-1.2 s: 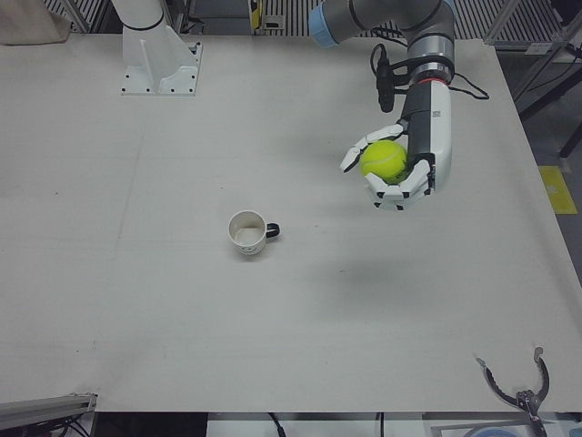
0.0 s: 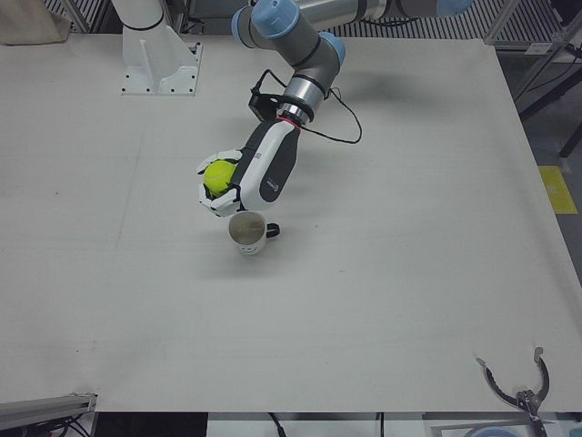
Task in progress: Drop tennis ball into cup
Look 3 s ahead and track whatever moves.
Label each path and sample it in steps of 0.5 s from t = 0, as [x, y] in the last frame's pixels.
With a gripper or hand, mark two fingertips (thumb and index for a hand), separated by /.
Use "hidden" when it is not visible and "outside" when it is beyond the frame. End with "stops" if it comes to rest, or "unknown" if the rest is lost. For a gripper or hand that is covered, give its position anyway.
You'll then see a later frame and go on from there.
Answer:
yellow tennis ball: [221, 178] [227, 180] [233, 186] [239, 217] [242, 227] [246, 233] [248, 237]
five-fingered robot hand: [199, 172]/[202, 186] [207, 176]/[209, 189] [214, 179]/[214, 194] [215, 181]/[211, 212] [274, 189]/[292, 232] [341, 198]/[385, 252] [376, 202]/[434, 262]
two-finger gripper: [478, 360]/[539, 350] [483, 353]/[544, 347] [487, 348]/[548, 345] stops

